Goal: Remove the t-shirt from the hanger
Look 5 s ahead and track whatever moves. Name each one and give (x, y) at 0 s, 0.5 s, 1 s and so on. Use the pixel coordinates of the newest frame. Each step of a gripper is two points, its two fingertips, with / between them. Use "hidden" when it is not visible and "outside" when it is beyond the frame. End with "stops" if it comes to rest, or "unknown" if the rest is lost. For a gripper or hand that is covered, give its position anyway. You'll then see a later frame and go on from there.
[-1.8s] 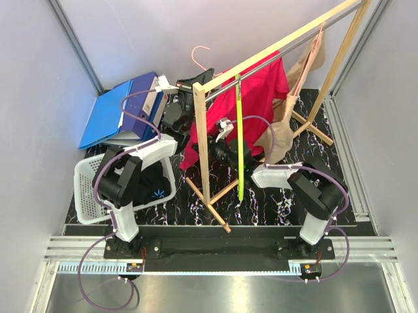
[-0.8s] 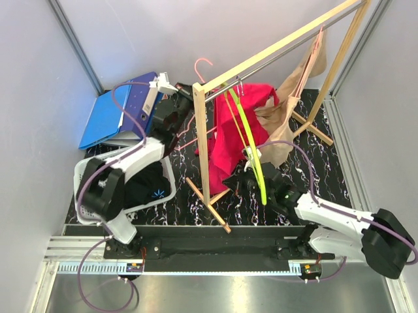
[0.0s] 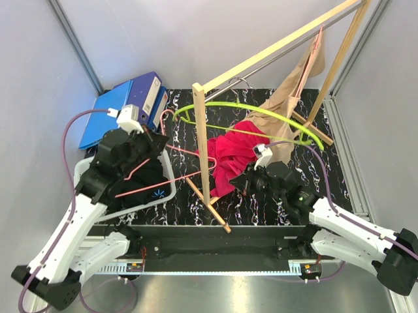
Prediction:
pink wire hanger: (164, 162) (144, 166) (150, 146) (174, 157) (190, 164) (195, 168) (201, 166) (214, 161) (246, 146) (261, 134) (264, 143)
robot's left gripper: (167, 137)/(167, 137) (138, 141)/(138, 141) (153, 118)/(153, 118) (185, 130)/(185, 130) (192, 143)/(192, 143) (199, 144)/(199, 144) (202, 141)/(202, 141) (202, 141)/(206, 138) (188, 142)/(197, 140) (178, 143)/(187, 139) (159, 141)/(160, 141)
robot's right gripper: (231, 181)/(231, 181) (233, 185)/(233, 185) (231, 181)/(246, 179) (236, 177)/(250, 179) (234, 175)/(245, 178) (238, 177)/(244, 176) (237, 174)/(239, 173) (249, 179)/(249, 179) (276, 172)/(276, 172) (290, 167)/(290, 167) (291, 170)/(291, 170)

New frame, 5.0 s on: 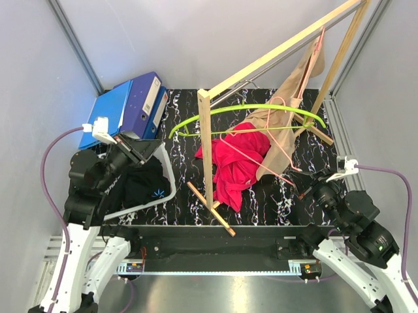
red t-shirt: (234, 160) (234, 160) (234, 160) (234, 160) (234, 160) (234, 160) (234, 160) (235, 160) (236, 161) (203, 152) (154, 131)
tan t-shirt: (282, 115) (282, 115) (282, 115) (282, 115) (282, 115) (282, 115) (282, 115) (282, 115) (282, 115) (270, 128) (266, 132)
pink wire hanger: (264, 143) (269, 139) (276, 138) (266, 124) (259, 110) (261, 109) (265, 114) (269, 116) (270, 122) (267, 119) (258, 124)
lime green hanger: (246, 117) (247, 118) (246, 125) (247, 131) (241, 133) (241, 132) (244, 130) (239, 134) (241, 141) (235, 139) (233, 143)
robot's left gripper: (160, 140)/(160, 140) (182, 136)/(184, 135) (184, 116)/(186, 115) (180, 112)/(183, 111) (173, 150)/(180, 149) (182, 159)/(192, 158) (197, 159)/(210, 156) (209, 157)/(224, 152) (221, 153)/(222, 152) (191, 133)/(191, 133) (142, 104)/(142, 104)
robot's right gripper: (291, 170)/(291, 170) (297, 168)/(297, 168) (304, 171)/(304, 171) (301, 153)/(301, 153) (292, 129)/(292, 129) (293, 128)/(293, 128) (298, 147)/(301, 146) (292, 158)/(315, 152) (298, 160)/(321, 154) (302, 162)/(326, 157) (302, 161)/(326, 157)

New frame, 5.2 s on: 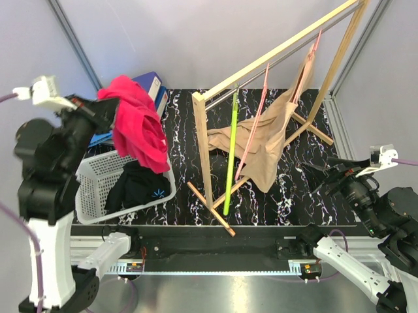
red t-shirt: (137, 123) (122, 172) (124, 189) stops
tan t-shirt: (265, 132) (265, 132) (265, 132) (265, 132) (265, 132) (265, 132) (266, 129) (269, 130) (265, 125) (261, 124) (256, 134)
pink wire hanger: (255, 127) (264, 121) (269, 118) (268, 113) (260, 112) (252, 114) (273, 117) (257, 117) (263, 111) (263, 108) (265, 107)
pink wire hanger: (306, 70) (306, 70) (306, 70) (306, 70) (306, 70) (305, 71) (296, 74) (296, 73) (283, 66) (273, 64) (264, 80)
lime green hanger: (232, 145) (241, 141) (248, 139) (248, 135) (246, 131) (244, 129) (243, 130) (241, 128) (245, 124) (247, 126) (248, 130)
wooden clothes rack: (272, 112) (272, 111) (272, 111) (272, 111) (272, 111) (272, 111) (271, 112) (271, 112) (267, 105) stops
robot's left gripper: (116, 97)/(116, 97) (111, 145)/(111, 145) (116, 172)/(124, 165) (104, 151)/(124, 139) (135, 150)/(152, 145) (146, 150)/(161, 151) (155, 154)/(167, 154) (157, 157)/(168, 154) (149, 154)/(161, 150) (152, 152)/(163, 147) (154, 142)/(164, 136)
robot's right gripper: (302, 162)/(326, 157) (303, 161)/(327, 156) (331, 158)/(356, 158) (309, 118)/(338, 124) (287, 99)/(313, 104) (280, 116)/(301, 120) (292, 128)/(292, 128) (300, 122)/(300, 122) (288, 107)/(288, 107) (291, 100)/(291, 100) (281, 112)/(281, 112)

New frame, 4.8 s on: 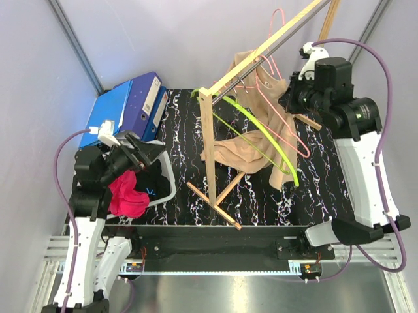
tan t-shirt: (258, 127) (253, 144) (242, 158) (231, 167) (230, 168) (229, 168) (228, 169) (228, 169) (227, 171) (231, 177) (234, 179)
pink wire hanger: (265, 107) (266, 106) (266, 107) (266, 108) (264, 110) (257, 111) (255, 112) (256, 113) (254, 112) (260, 112) (259, 112)
pink wire hanger: (266, 65) (262, 99) (243, 128) (220, 148) (216, 148) (210, 147) (207, 145) (203, 139) (205, 136) (216, 153) (222, 161)
lime green hanger: (250, 130) (246, 131) (243, 132) (242, 133) (244, 134) (241, 135) (239, 136) (237, 136) stops
robot's left gripper: (154, 150)/(165, 145) (159, 127)/(166, 119) (187, 133)/(192, 128) (193, 134)/(199, 131) (201, 136)/(209, 133) (208, 135)/(208, 135) (200, 130)/(200, 130) (194, 125)/(194, 125) (189, 112)/(189, 112) (207, 131)/(207, 131) (219, 135)/(219, 135)
robot's right gripper: (282, 100)/(282, 100) (281, 134)/(281, 134) (257, 164)/(257, 164) (239, 177)/(239, 177) (236, 182)/(236, 182) (235, 182)/(239, 181) (247, 182)/(255, 181) (264, 179)/(264, 179) (268, 180)/(268, 180) (253, 180)/(267, 179) (253, 179)/(259, 178)

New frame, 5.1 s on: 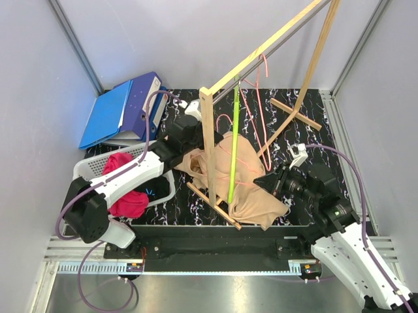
tan t-shirt: (234, 179) (235, 179) (235, 177) (235, 177) (234, 176) (233, 176) (233, 176) (233, 176) (234, 176) (228, 174) (194, 144)
pink wire hanger: (223, 162) (242, 153) (268, 129) (285, 97) (286, 63) (291, 51) (296, 60) (298, 60) (300, 62) (301, 64) (298, 60)
lime green hanger: (234, 136) (239, 136) (242, 135) (243, 134) (246, 133) (247, 132) (247, 131) (248, 129) stops
robot's left gripper: (221, 137)/(221, 137) (210, 134)/(221, 132) (189, 140)/(201, 138) (189, 147)/(201, 145) (187, 153)/(199, 152) (188, 153)/(200, 152) (189, 154)/(201, 153) (193, 154)/(210, 151) (203, 163)/(222, 160) (211, 161)/(211, 161) (173, 122)/(173, 122)
robot's right gripper: (255, 180)/(255, 180) (268, 177)/(268, 177) (289, 152)/(289, 152) (304, 106)/(304, 106) (305, 69)/(305, 69) (316, 67)/(316, 67) (319, 83)/(319, 83) (301, 108)/(322, 114) (299, 129)/(324, 136) (297, 139)/(321, 145) (283, 152)/(304, 159)

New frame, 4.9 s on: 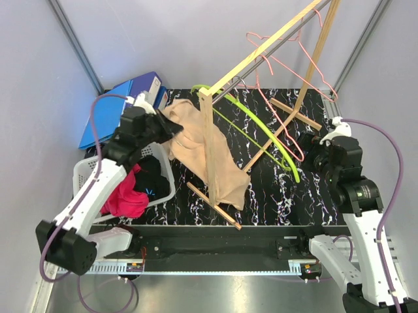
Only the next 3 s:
tan t-shirt: (206, 153) (136, 102) (127, 146) (126, 167) (126, 173) stops
pink wire hanger: (295, 60) (311, 60) (301, 58) (302, 54) (302, 59) stops
robot's left gripper: (181, 128)/(181, 128) (123, 97)/(123, 97) (111, 139)/(111, 139) (106, 168)/(106, 168) (108, 189)/(111, 172) (100, 169)/(112, 150) (150, 142)/(164, 137)
robot's right gripper: (285, 149)/(307, 155) (281, 153)/(301, 159) (278, 154)/(298, 160) (275, 156)/(294, 162) (269, 166)/(287, 173) (269, 168)/(286, 176) (268, 169)/(285, 177)

